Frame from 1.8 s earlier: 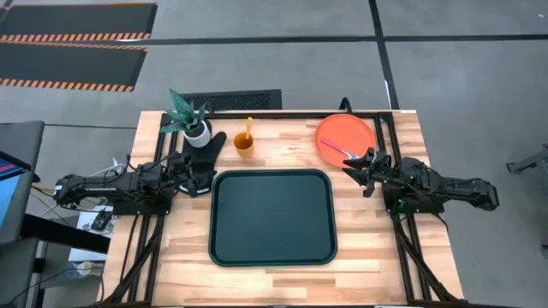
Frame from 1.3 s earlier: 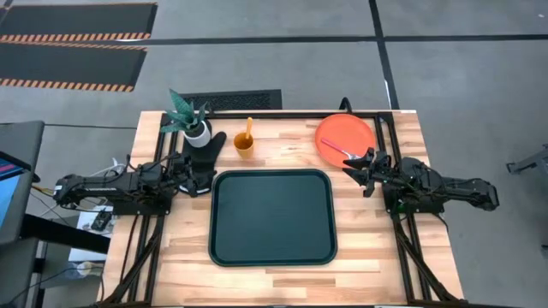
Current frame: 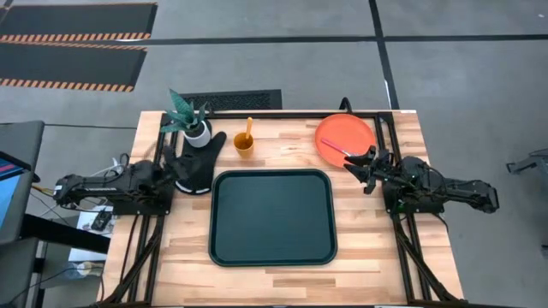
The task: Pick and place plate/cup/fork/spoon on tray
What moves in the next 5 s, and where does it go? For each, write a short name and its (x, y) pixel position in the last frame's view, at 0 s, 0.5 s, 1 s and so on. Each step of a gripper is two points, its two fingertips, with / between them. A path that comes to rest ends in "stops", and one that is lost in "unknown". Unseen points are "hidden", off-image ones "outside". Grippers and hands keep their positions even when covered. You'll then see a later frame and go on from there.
spoon with orange handle: (247, 134) (247, 134) (247, 134) (247, 134) (247, 135) (247, 135) (244, 136) (240, 133) (235, 119) (228, 109) (246, 102)
robot's left gripper: (210, 152)/(209, 155) (219, 127)/(222, 132) (255, 111)/(263, 121) (252, 107)/(256, 116) (255, 117)/(257, 126) (250, 119)/(252, 127) (252, 121)/(252, 122) (250, 116)/(250, 117) (237, 97)/(237, 97) (216, 86)/(216, 87) (227, 82)/(228, 82)
robot's right gripper: (344, 165)/(344, 158) (346, 162)/(345, 158) (345, 162)/(345, 158) (344, 163)/(344, 159) (344, 163)/(344, 160) (344, 162)/(345, 159) (344, 162)/(345, 158) (344, 162)/(345, 158) (345, 161)/(345, 158) (351, 149)/(349, 147) (325, 132)/(327, 130)

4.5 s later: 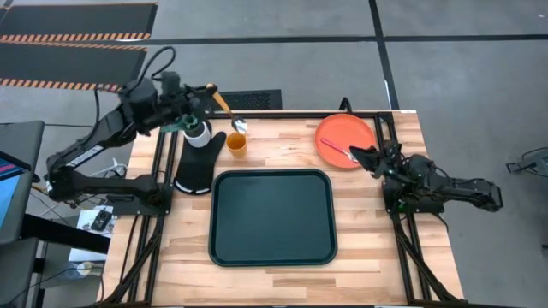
spoon with orange handle: (228, 109) (246, 102) (255, 93) (255, 93) (254, 93) (276, 110) (271, 175) (263, 190) (262, 188) (261, 185) (251, 191)
robot's left gripper: (216, 86)/(216, 87) (227, 82)/(228, 82) (233, 75)/(233, 75) (234, 75)/(234, 75) (233, 75)/(234, 75) (237, 115)/(246, 124) (258, 151)/(262, 160) (276, 174)/(278, 181) (276, 179)/(277, 181) (275, 179)/(275, 179) (266, 169)/(266, 169)
robot's right gripper: (351, 149)/(349, 147) (325, 132)/(327, 130) (287, 111)/(291, 106) (272, 105)/(275, 100) (272, 104)/(273, 104) (300, 116)/(300, 116) (290, 167)/(290, 166) (279, 178)/(279, 178) (278, 178)/(278, 178) (279, 173)/(279, 167) (301, 153)/(303, 143)

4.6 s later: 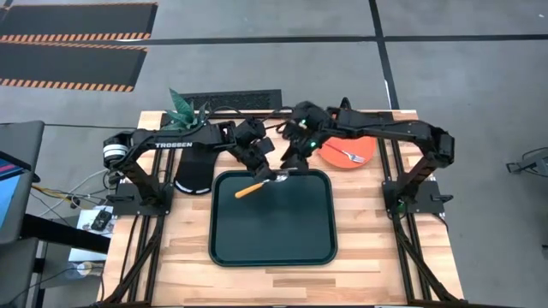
spoon with orange handle: (261, 185) (249, 193) (236, 201) (233, 211) (231, 222) (228, 227) (225, 228) (221, 228) stops
robot's left gripper: (275, 178)/(275, 178) (259, 170)/(259, 170) (237, 186)/(237, 186) (237, 204)/(237, 204) (234, 212)/(234, 212) (230, 214)/(230, 214) (228, 214)/(232, 213) (216, 213)/(224, 211) (208, 212)/(217, 210) (206, 186)/(213, 185) (207, 180)/(215, 181)
robot's right gripper: (280, 169)/(282, 161) (305, 151)/(308, 140) (309, 149)/(313, 137) (307, 152)/(310, 140) (307, 152)/(310, 140) (307, 151)/(310, 139) (307, 151)/(310, 139) (306, 153)/(310, 141) (296, 161)/(303, 148) (334, 141)/(346, 131) (343, 156)/(354, 146)

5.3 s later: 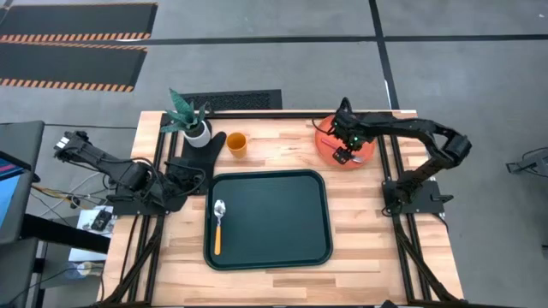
fork with pink handle: (342, 151) (340, 145) (339, 140) (318, 145) (297, 156) (276, 169) (263, 176) (262, 173) (261, 169) (262, 166) (254, 183)
robot's left gripper: (207, 179)/(215, 180) (206, 179)/(214, 179) (207, 179)/(215, 179) (221, 179)/(227, 177) (239, 166)/(240, 161) (248, 148)/(247, 142) (262, 149)/(261, 143) (263, 147)/(263, 145) (264, 147)/(264, 146) (264, 143)/(264, 143) (259, 144)/(259, 144)
robot's right gripper: (343, 156)/(353, 146) (345, 157)/(348, 154) (345, 146)/(345, 146) (328, 144)/(328, 144) (297, 155)/(297, 155) (278, 163)/(278, 163) (264, 166)/(264, 166) (263, 163)/(263, 163) (263, 161)/(263, 161) (263, 160)/(263, 154) (288, 165)/(290, 142)

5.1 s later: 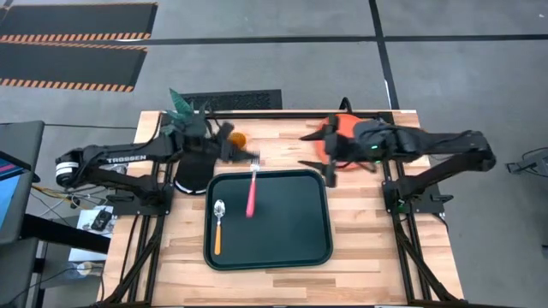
fork with pink handle: (253, 187) (242, 224) (234, 226) (231, 226) (230, 226) (230, 226) (228, 226) (226, 227) (236, 228) (240, 233) (235, 228)
robot's left gripper: (258, 157)/(258, 157) (245, 198)/(245, 198) (235, 204)/(235, 204) (232, 202)/(232, 202) (232, 203)/(232, 203) (231, 202)/(231, 202) (231, 203)/(231, 203) (229, 204)/(229, 204) (236, 205)/(236, 205) (246, 209)/(246, 209) (233, 204)/(233, 204)
robot's right gripper: (299, 162)/(301, 139) (318, 159)/(320, 138) (311, 160)/(314, 140) (305, 162)/(309, 142) (305, 161)/(308, 141) (304, 160)/(308, 139) stops

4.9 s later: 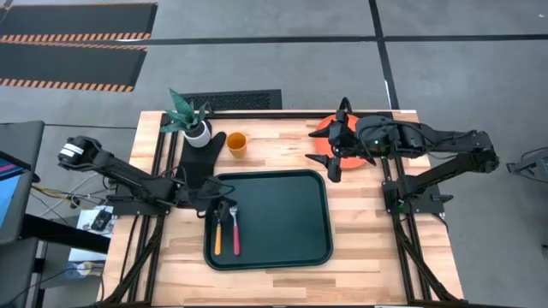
robot's left gripper: (236, 203)/(236, 203) (235, 204)/(235, 204) (234, 202)/(234, 202) (235, 205)/(235, 205) (235, 200)/(236, 200) (236, 192)/(236, 192) (213, 159)/(214, 160) (209, 154)/(210, 154) (222, 146)/(224, 146) (233, 132)/(241, 134) (234, 137)/(242, 140)
robot's right gripper: (306, 156)/(309, 135) (305, 155)/(310, 134) (305, 154)/(310, 134) (305, 155)/(310, 134) (305, 154)/(310, 134) (281, 156)/(286, 141) (247, 155)/(249, 143) (244, 158)/(243, 146) (274, 140)/(276, 128) (299, 129)/(302, 116) (302, 135)/(304, 121)

